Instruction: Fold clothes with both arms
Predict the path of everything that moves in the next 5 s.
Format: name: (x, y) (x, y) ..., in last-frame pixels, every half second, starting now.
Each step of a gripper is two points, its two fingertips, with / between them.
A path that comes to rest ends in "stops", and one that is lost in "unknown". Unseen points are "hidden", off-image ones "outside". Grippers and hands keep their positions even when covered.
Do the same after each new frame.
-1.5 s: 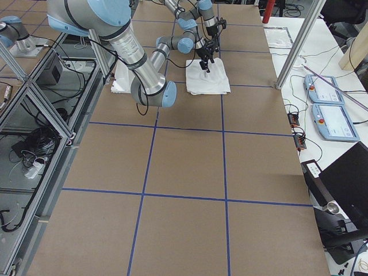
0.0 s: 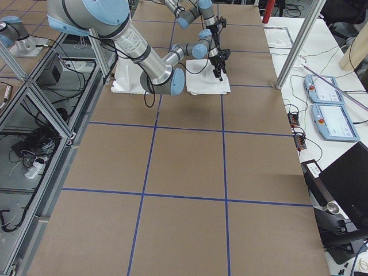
robot's left gripper: (219, 46)/(217, 52) (218, 47)/(217, 52) (218, 47)/(217, 52) (218, 46)/(217, 52) (218, 45)/(216, 51) (217, 45)/(216, 50) (217, 45)/(216, 50) (217, 45)/(216, 50) (217, 45)/(216, 50) (217, 45)/(215, 50) (214, 41)/(212, 46)
robot's right gripper: (225, 75)/(222, 82) (225, 78)/(224, 80) (226, 78)/(226, 78) (229, 85)/(229, 85) (230, 82)/(229, 85) (227, 72)/(224, 79) (215, 76)/(213, 84) (220, 83)/(219, 89) (228, 93)/(228, 100) (234, 93)/(235, 100) (234, 88)/(236, 98)

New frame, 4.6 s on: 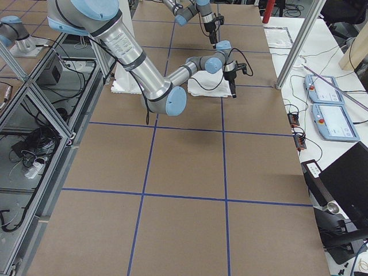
robot's left gripper: (217, 44)/(215, 49) (213, 38)/(210, 43) (214, 14)/(209, 20) outside outside outside outside outside outside stops
robot's right gripper: (234, 91)/(235, 98) (234, 90)/(237, 100) (230, 108)/(236, 120) (213, 151)/(221, 168) (191, 178)/(194, 198) (190, 178)/(193, 199) (192, 173)/(194, 194) (191, 173)/(193, 193) (191, 172)/(194, 193) (190, 174)/(193, 194) (185, 179)/(187, 200)

